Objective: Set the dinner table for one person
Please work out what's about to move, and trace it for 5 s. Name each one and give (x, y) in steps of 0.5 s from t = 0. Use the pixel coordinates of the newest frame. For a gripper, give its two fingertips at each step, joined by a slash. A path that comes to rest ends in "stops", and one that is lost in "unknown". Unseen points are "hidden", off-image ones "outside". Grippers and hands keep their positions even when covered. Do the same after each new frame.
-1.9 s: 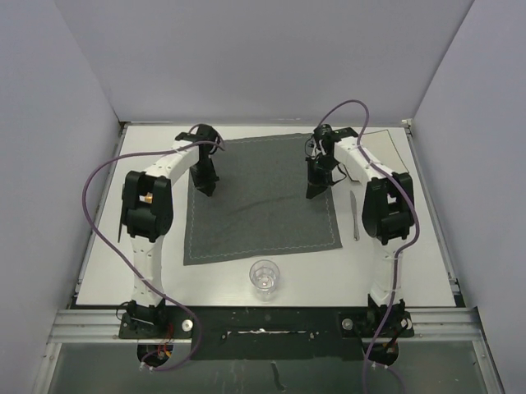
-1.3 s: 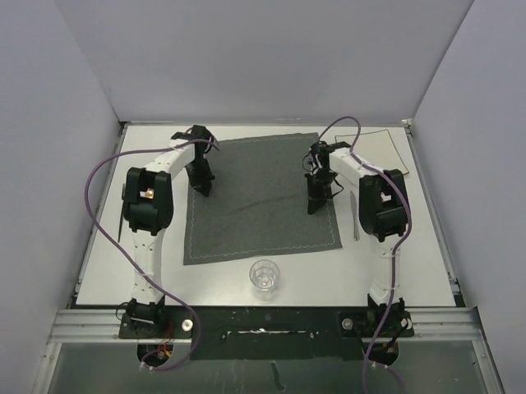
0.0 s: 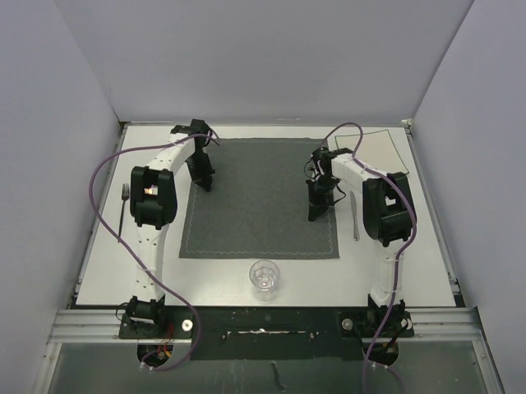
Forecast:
white square plate: (372, 155) (372, 155) (372, 155) (372, 155) (372, 155) (372, 155) (372, 155) (366, 153) (362, 150) stops
robot's left gripper: (208, 190)/(209, 190) (211, 189)/(212, 189) (217, 155)/(222, 154) (220, 187)/(226, 186) (221, 188)/(226, 187) (219, 187)/(224, 186) (219, 189)/(224, 188) (218, 189)/(223, 188) (218, 191)/(223, 190) stops
robot's right gripper: (310, 219)/(312, 219) (309, 202)/(313, 202) (341, 169)/(363, 178) (386, 166)/(395, 184) (394, 175)/(399, 192) (397, 177)/(401, 194) (394, 165)/(397, 182) (387, 155)/(389, 169) (385, 155)/(383, 167) (382, 164)/(382, 165) (382, 164)/(382, 166)

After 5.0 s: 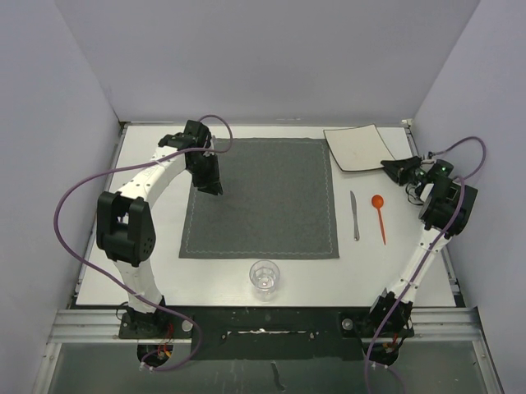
white square plate: (359, 149) (358, 152) (358, 151) (357, 153) (356, 153) (356, 151) (357, 149) (358, 145) (357, 142) (353, 132) (348, 131)
robot's left gripper: (218, 193)/(222, 192) (218, 194)/(222, 193) (218, 194)/(222, 193) (219, 196)/(222, 195) (219, 197)/(222, 197) (220, 198)/(223, 197) (220, 199)/(223, 198) (221, 200)/(224, 200) stops
robot's right gripper: (382, 164)/(382, 166) (380, 167)/(380, 169) (381, 166)/(381, 168) (380, 169)/(380, 171) (380, 168)/(380, 170) (381, 163)/(381, 166) (381, 161)/(381, 163) (384, 155)/(384, 157) (382, 152)/(382, 154) (379, 143)/(379, 145) (377, 143)/(377, 146)

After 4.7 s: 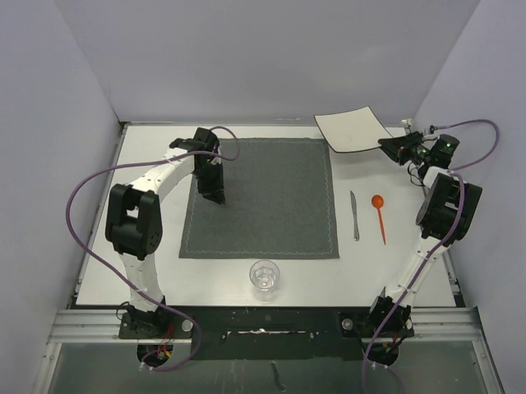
white square plate: (353, 130) (344, 131) (339, 133) (331, 135) (318, 141) (306, 144) (295, 147) (287, 149) (278, 155) (271, 160) (268, 163)
robot's left gripper: (222, 202)/(225, 202) (223, 204)/(226, 203) (224, 204)/(227, 204) (225, 205)/(228, 205) (223, 208)/(226, 207) (221, 212)/(223, 212) stops
robot's right gripper: (380, 141)/(380, 144) (372, 142)/(372, 145) (367, 146)/(367, 148) (361, 142)/(361, 144) (347, 151)/(347, 153) (335, 152)/(335, 155) (325, 155)/(326, 158) (317, 157)/(317, 159) (310, 161)/(310, 164) (301, 168)/(301, 170) (298, 168)/(298, 171)

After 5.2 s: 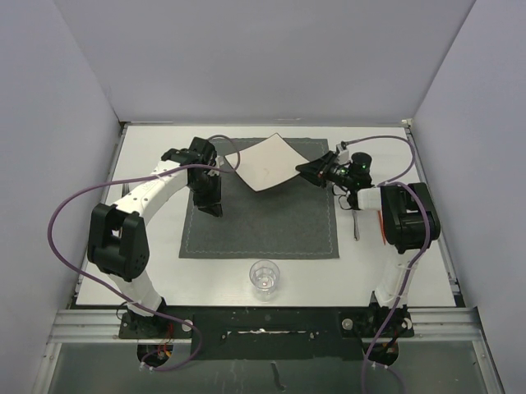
white square plate: (268, 163) (269, 168) (274, 170) (271, 171) (272, 166) (266, 163) (262, 162) (265, 162) (267, 163) (264, 170) (263, 179)
robot's left gripper: (219, 215)/(222, 215) (218, 215)/(221, 215) (218, 218)/(220, 217) (217, 221)/(220, 220) (217, 223)/(219, 222) (220, 228)/(223, 227) (221, 231)/(224, 231) (221, 230)/(224, 230) (220, 231)/(223, 231) (217, 236)/(220, 236) (215, 234)/(218, 234)
robot's right gripper: (296, 168)/(296, 170) (296, 176)/(297, 178) (297, 176)/(298, 179) (294, 178)/(295, 181) (296, 175)/(297, 177) (284, 172)/(286, 174) (281, 179)/(283, 181) (286, 178)/(288, 180) (283, 176)/(284, 178) (279, 182)/(281, 184) (278, 194)/(279, 196)

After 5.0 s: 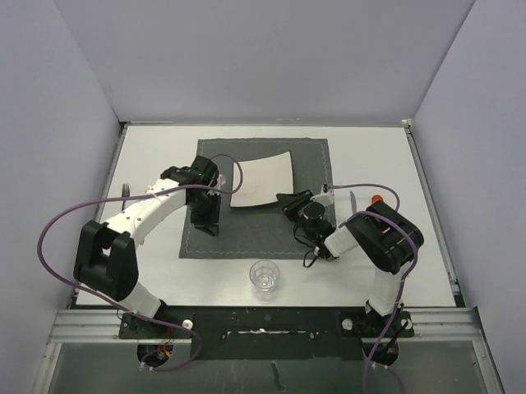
robot's left gripper: (215, 234)/(218, 234) (213, 236)/(216, 236) (211, 238)/(214, 238) (210, 239)/(213, 239) stops

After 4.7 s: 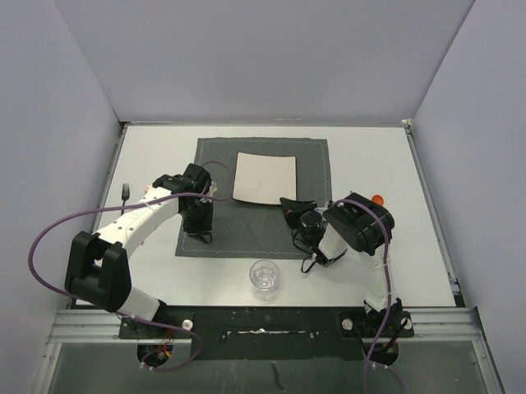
robot's left gripper: (208, 242)/(211, 242) (208, 242)/(211, 242) (208, 242)/(211, 242) (209, 241)/(211, 241) (209, 241)/(212, 241) (208, 237)/(209, 237) (200, 237)/(201, 237) (200, 247)/(201, 246) (202, 255)/(203, 254) (203, 256)/(204, 255) (206, 258)/(207, 257)
robot's right gripper: (281, 199)/(281, 201) (279, 197)/(280, 199) (278, 194)/(278, 200) (277, 194)/(278, 202) (277, 193)/(283, 204) (301, 170)/(303, 171) (324, 235)/(326, 235) (320, 249)/(322, 249) stops

